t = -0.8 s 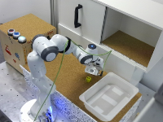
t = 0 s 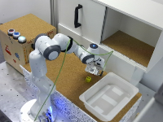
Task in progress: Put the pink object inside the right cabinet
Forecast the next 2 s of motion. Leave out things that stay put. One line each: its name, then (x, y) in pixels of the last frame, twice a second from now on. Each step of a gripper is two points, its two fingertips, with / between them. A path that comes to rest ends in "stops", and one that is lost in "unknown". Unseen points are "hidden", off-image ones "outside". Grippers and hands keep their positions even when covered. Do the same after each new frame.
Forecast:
small pink object: hidden hidden (104, 57) (113, 49) (117, 45)
gripper: (98, 71)/(93, 69) (99, 68)/(97, 66) (106, 56)/(104, 54) (116, 46)/(113, 45) (122, 44)/(119, 43)

